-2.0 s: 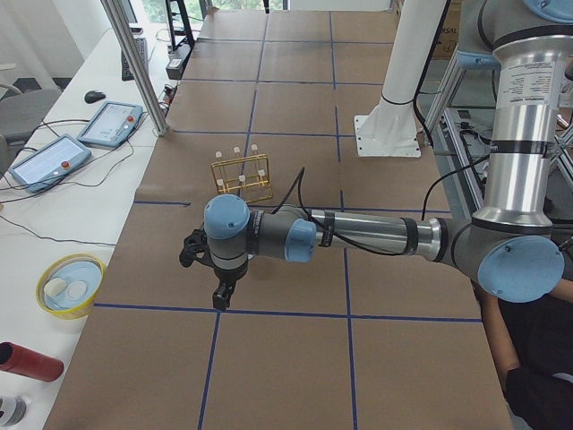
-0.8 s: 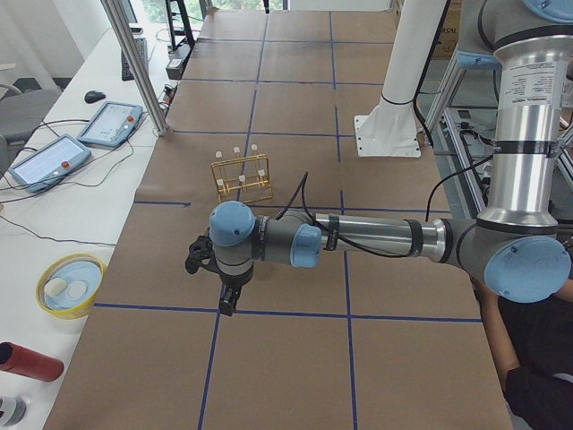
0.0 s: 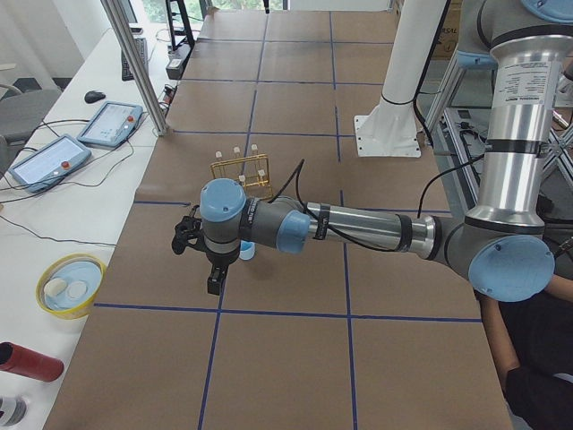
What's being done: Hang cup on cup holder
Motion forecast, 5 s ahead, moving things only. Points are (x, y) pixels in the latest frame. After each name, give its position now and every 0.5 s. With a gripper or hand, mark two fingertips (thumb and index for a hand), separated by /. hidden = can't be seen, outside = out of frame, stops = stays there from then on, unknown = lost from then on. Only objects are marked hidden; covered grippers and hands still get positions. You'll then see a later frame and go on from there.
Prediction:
robot's left gripper: (216, 287)/(226, 256) (204, 271)/(217, 242) (194, 252)/(208, 225) (198, 237)/(211, 211) (215, 222)/(223, 197) (228, 223)/(231, 198) (237, 228)/(237, 203) (243, 236)/(242, 211) (252, 245)/(250, 222) (256, 249)/(254, 228) (256, 253)/(254, 232)

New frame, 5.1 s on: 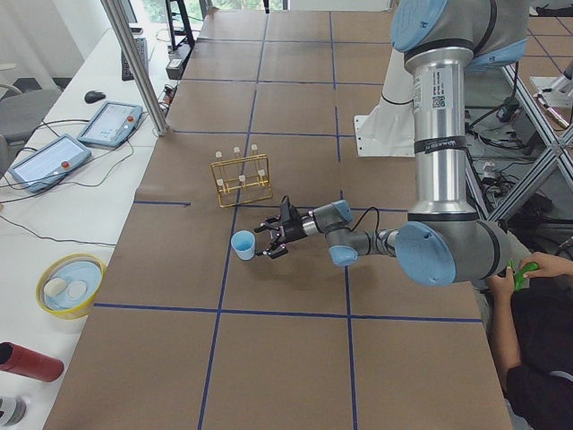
light blue cup: (244, 245) (243, 246) (242, 247) (241, 247) (239, 246) (237, 245) (236, 243) (237, 231) (239, 219) (240, 208) (239, 196)
human hand on the right: (524, 275)/(519, 266) (529, 269)/(518, 263) (521, 262)/(511, 258) (512, 258)/(504, 253) (510, 260)/(502, 253) (508, 263)/(500, 252) (507, 265)/(498, 251) (512, 264)/(503, 252) (517, 264)/(508, 252) stops
robot's left gripper: (256, 253)/(254, 232) (253, 260)/(252, 239) (246, 262)/(245, 240) (241, 262)/(239, 240) (236, 261)/(234, 239) (234, 261)/(232, 240) (232, 258)/(230, 242) (232, 245)/(233, 230) (231, 230)/(235, 221) (229, 213)/(236, 211) (226, 196)/(233, 203)

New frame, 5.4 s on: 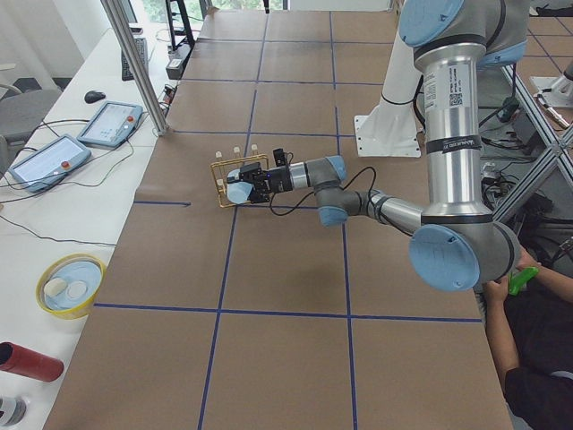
light blue cup: (238, 187) (245, 182) (251, 176) (258, 171) (262, 171) (264, 171) (264, 173) (262, 175) stops
human hand on the left: (506, 277)/(496, 274) (509, 275)/(499, 273) (512, 274)/(503, 272) (514, 272)/(506, 272) (520, 275)/(510, 274) (523, 276)/(512, 276) (522, 276)/(510, 276) (519, 276)/(505, 275) (515, 277)/(500, 274) stops
human hand on the right: (517, 267)/(509, 253) (512, 264)/(508, 247) (508, 261)/(507, 241) (504, 258)/(507, 235) (512, 246)/(512, 232) (517, 242)/(514, 231) (517, 250)/(513, 238) (517, 266)/(513, 256) (517, 281)/(513, 274) (517, 287)/(513, 281) (517, 285)/(512, 279)
robot's left gripper: (226, 183)/(232, 198) (233, 169)/(237, 188) (245, 163)/(247, 183) (249, 162)/(250, 182) (254, 162)/(255, 181) (255, 164)/(256, 182) (255, 165)/(256, 183) (255, 166)/(256, 183) (256, 165)/(256, 184) (258, 162)/(258, 186) (258, 159)/(259, 184)

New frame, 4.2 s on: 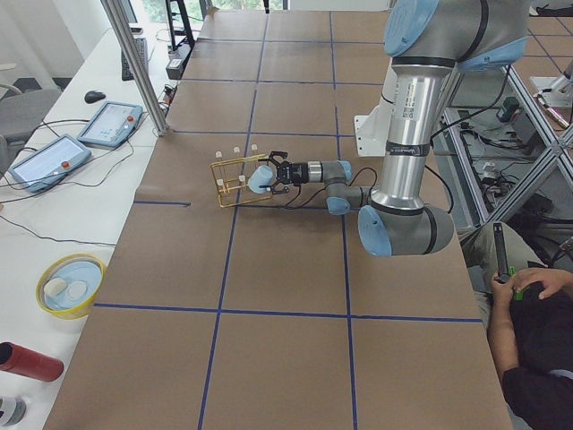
human hand on the left: (514, 277)/(498, 273) (514, 279)/(498, 274) (513, 280)/(498, 275) (513, 281)/(499, 275) (514, 281)/(499, 274) (514, 280)/(499, 273) (511, 283)/(498, 277) (506, 284)/(495, 279) (491, 281)/(482, 274) (486, 279)/(476, 272) (489, 278)/(476, 274)
robot's left gripper: (257, 162)/(258, 186) (258, 160)/(258, 185) (258, 160)/(259, 185) (260, 160)/(261, 186) (261, 159)/(262, 183) (261, 167)/(267, 178) (259, 176)/(271, 173) (256, 181)/(271, 173) (254, 208)/(271, 194) (257, 240)/(270, 218) (254, 272)/(266, 245)

